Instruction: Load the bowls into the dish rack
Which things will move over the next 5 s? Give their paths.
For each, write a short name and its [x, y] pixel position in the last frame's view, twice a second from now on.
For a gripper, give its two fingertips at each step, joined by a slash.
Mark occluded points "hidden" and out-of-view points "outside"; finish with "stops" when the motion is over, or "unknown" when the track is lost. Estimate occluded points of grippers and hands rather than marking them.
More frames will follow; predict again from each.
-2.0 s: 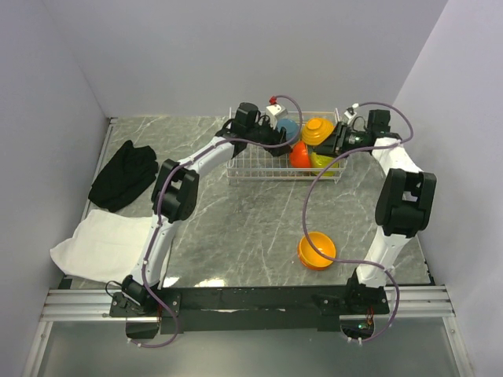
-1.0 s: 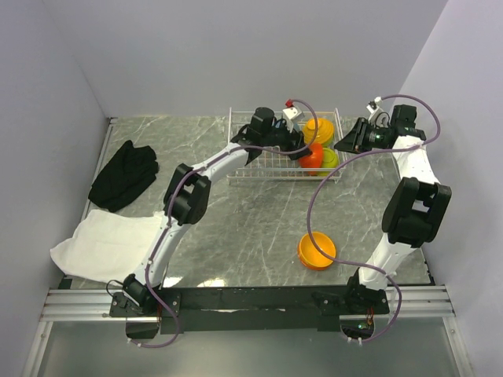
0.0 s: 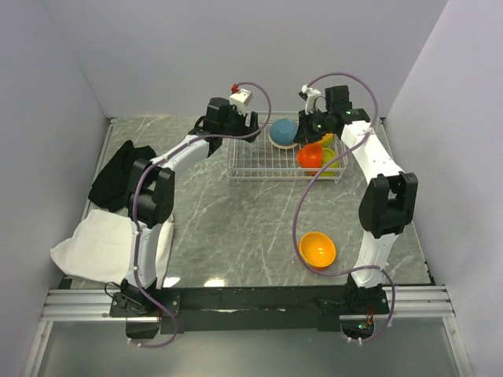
red-orange bowl: [310, 156] [310, 156] [310, 156] [310, 156] [314, 158] [321, 159] stops
robot's left gripper: [244, 123]/[260, 131] [237, 120]/[255, 128] [236, 120]/[255, 128] [236, 120]/[255, 128] [236, 119]/[255, 127] [239, 120]/[257, 128] [246, 125]/[264, 133] [239, 119]/[258, 128] [204, 137]/[226, 154] [182, 160]/[204, 176] [173, 158]/[197, 173]
robot's right gripper: [295, 141]/[295, 141] [297, 147]/[297, 147] [300, 148]/[300, 148] [295, 151]/[295, 151] [301, 158]/[301, 158] [316, 157]/[316, 157] [329, 156]/[329, 156] [327, 147]/[329, 145] [323, 230]/[328, 218] [322, 271]/[321, 257] [316, 273]/[315, 262]

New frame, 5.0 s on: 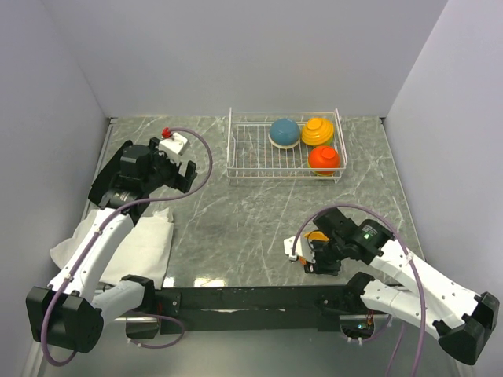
smooth yellow-orange bowl: [316, 248] [312, 247] [309, 218] [287, 162] [269, 136] [265, 141] [264, 148] [265, 151] [269, 154] [275, 158] [283, 161]
robot's left gripper: [173, 158]/[197, 173] [174, 158]/[197, 174] [179, 153]/[201, 169] [203, 119]/[222, 134] [232, 116]/[246, 130] [239, 131]/[250, 141] [244, 133]/[254, 143] [244, 133]/[255, 144] [245, 128]/[256, 140] [248, 133]/[259, 145] [249, 133]/[259, 145]
robot's right gripper: [316, 273]/[315, 262] [315, 267]/[315, 267] [308, 238]/[308, 238] [283, 161]/[283, 161] [269, 129]/[269, 129] [267, 133]/[267, 133] [267, 141]/[267, 141] [268, 145]/[268, 145] [277, 149]/[277, 149] [285, 149]/[286, 151] [291, 148]/[294, 150]

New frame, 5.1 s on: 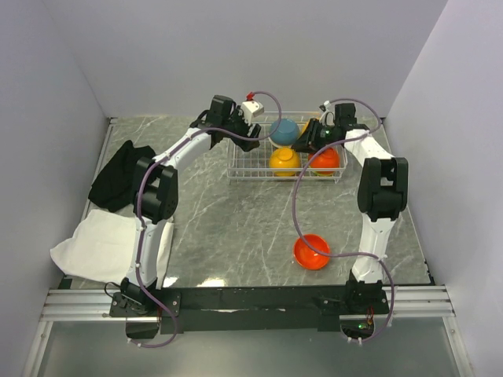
red-orange bowl: [312, 251] [312, 251] [312, 251] [312, 251] [310, 251] [308, 249] [303, 240] [285, 180] [277, 157] [270, 150] [266, 149]
robot's left gripper: [249, 133]/[259, 145] [247, 132]/[259, 144] [224, 105]/[243, 120] [194, 136]/[216, 155] [159, 152]/[185, 168] [155, 156]/[181, 171] [159, 157]/[184, 172] [188, 137]/[208, 154] [225, 127]/[240, 143] [232, 121]/[247, 136] [237, 129]/[251, 144]
robot's right gripper: [291, 148]/[295, 150] [286, 143]/[290, 144] [287, 162]/[293, 154] [303, 249]/[300, 235] [319, 280]/[315, 267] [318, 275]/[315, 265] [312, 260]/[312, 260] [283, 196]/[283, 196] [273, 135]/[273, 135] [273, 135]/[273, 135] [271, 144]/[271, 144]

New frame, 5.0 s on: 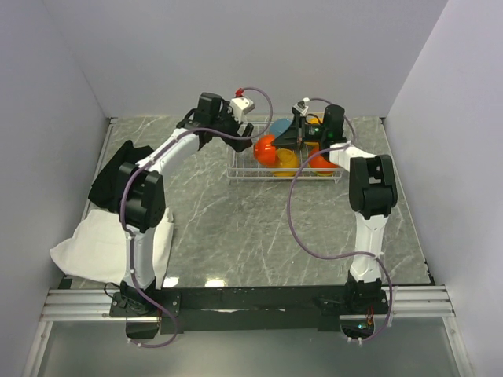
red-orange bowl: [266, 149] [266, 152] [268, 155] [268, 155] [268, 155] [268, 155] [274, 155] [285, 157] [290, 158] stops
robot's left gripper: [238, 130]/[252, 144] [241, 132]/[254, 148] [247, 135]/[259, 150] [251, 136]/[262, 151] [246, 136]/[258, 150] [245, 139]/[257, 153] [250, 141]/[261, 154] [260, 138]/[271, 152] [273, 138]/[284, 152] [280, 135]/[291, 151] [289, 133]/[301, 151]
robot's right gripper: [271, 144]/[271, 144] [271, 146]/[271, 146] [273, 151]/[273, 151] [274, 152]/[274, 152] [275, 152]/[275, 152] [275, 152]/[275, 152] [277, 150]/[278, 151] [294, 147]/[297, 149] [308, 140]/[313, 141] [309, 144]/[315, 144] [313, 149]/[319, 150]

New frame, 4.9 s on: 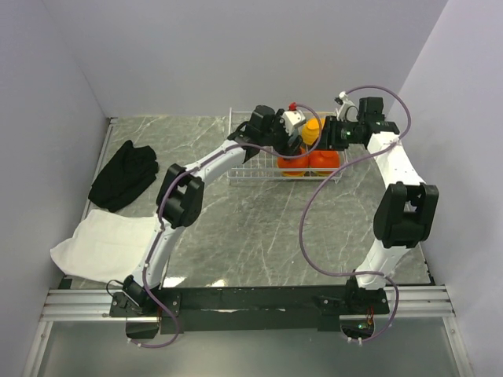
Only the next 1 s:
robot's left gripper: [290, 133]/[301, 151] [279, 117]/[294, 136] [202, 82]/[231, 100]
robot's right gripper: [312, 147]/[317, 148] [315, 146]/[333, 147] [355, 143]/[382, 151]

